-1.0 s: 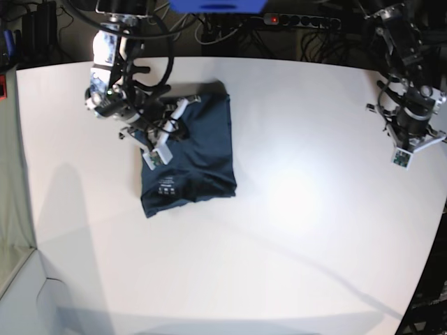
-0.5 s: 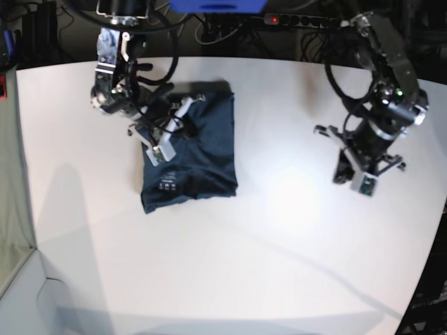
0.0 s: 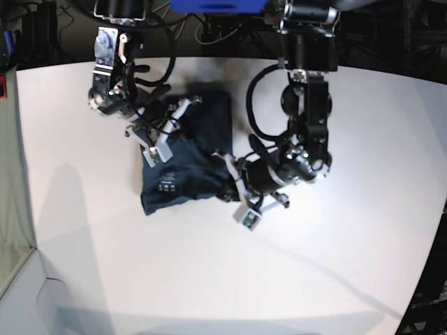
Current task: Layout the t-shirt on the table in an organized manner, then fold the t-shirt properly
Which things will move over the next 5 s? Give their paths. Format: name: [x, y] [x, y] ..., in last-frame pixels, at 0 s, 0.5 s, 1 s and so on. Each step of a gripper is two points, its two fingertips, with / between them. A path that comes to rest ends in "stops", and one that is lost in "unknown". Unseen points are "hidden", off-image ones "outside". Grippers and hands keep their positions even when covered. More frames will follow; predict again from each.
dark blue t-shirt: [187, 150] [187, 149] [185, 147] [179, 144] stops
robot's left gripper: [218, 196]/[218, 196] [223, 235]/[223, 235] [311, 237]/[311, 237] [391, 154]/[391, 154] [442, 65]/[442, 65] [445, 40]/[445, 40] outside [428, 31]/[428, 31] [386, 7]/[386, 7] outside outside
robot's right gripper: [190, 135]/[190, 136] [189, 131]/[188, 131] [182, 132]/[181, 132] [164, 154]/[164, 154] [121, 125]/[120, 125] [136, 104]/[135, 105] [141, 100]/[140, 100] [101, 96]/[100, 97] [44, 38]/[43, 38] [79, 3]/[79, 3] outside

